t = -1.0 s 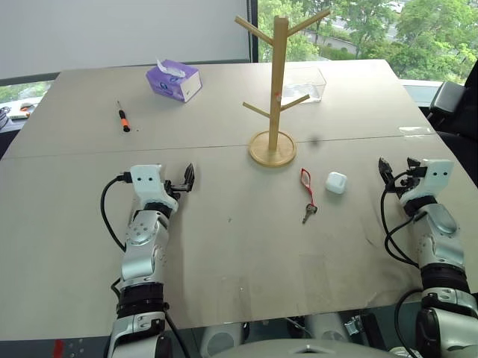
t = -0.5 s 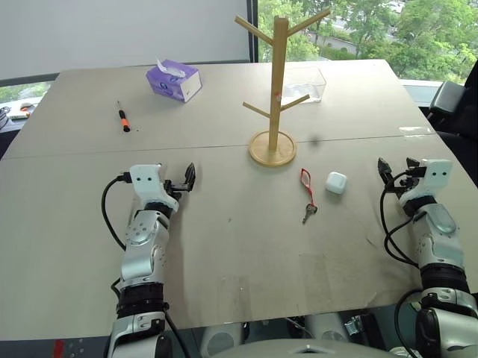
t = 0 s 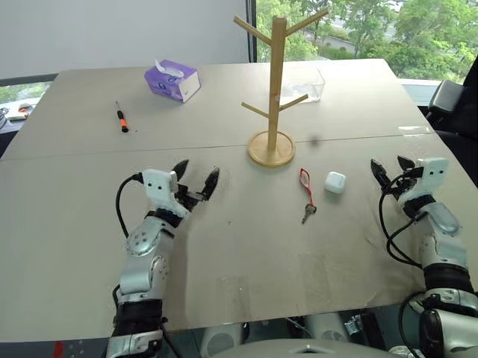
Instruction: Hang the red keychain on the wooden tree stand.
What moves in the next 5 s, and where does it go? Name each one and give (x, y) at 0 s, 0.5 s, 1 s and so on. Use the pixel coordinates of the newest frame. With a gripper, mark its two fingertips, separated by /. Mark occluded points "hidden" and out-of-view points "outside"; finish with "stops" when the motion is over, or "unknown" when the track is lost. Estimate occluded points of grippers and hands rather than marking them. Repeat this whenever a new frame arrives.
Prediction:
white earbud case: (335, 183) (335, 183) (335, 183) (343, 169) (356, 145) hidden hidden (412, 151) stops
left gripper: (189, 159)/(219, 168) (249, 215)/(264, 254) (253, 219)/(271, 258) (254, 216)/(272, 255) (254, 214)/(273, 252) (247, 212)/(268, 247) (240, 210)/(262, 243) (233, 213)/(256, 242) stops
right gripper: (372, 159)/(397, 156) (341, 200)/(350, 177) (331, 196)/(338, 174) (334, 178)/(342, 161) (345, 151)/(356, 141) (357, 138)/(375, 129) (357, 138)/(383, 129) (342, 147)/(370, 138) (328, 163)/(348, 156) (314, 179)/(326, 174) (305, 191)/(308, 189)

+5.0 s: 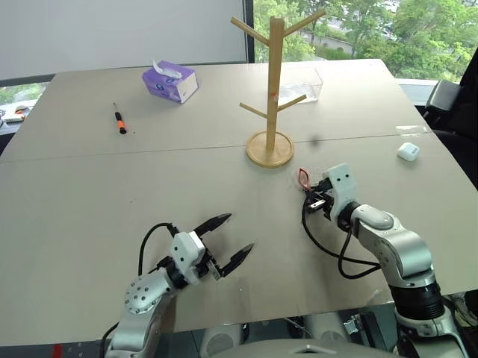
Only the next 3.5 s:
red keychain with key: (308, 195) (309, 156) (288, 84) (277, 113) (280, 117) (285, 110) (292, 116) (275, 119)
left gripper: (232, 213)/(254, 243) (230, 191)/(255, 218) (232, 103)/(265, 128) (237, 115)/(267, 137) (236, 115)/(266, 137) stops
right gripper: (305, 191)/(308, 189) (308, 156)/(312, 153) (289, 78)/(294, 73) (278, 111)/(282, 106) (283, 108)/(287, 103) (285, 107)/(288, 101) (292, 116)/(296, 110) (281, 115)/(305, 96)

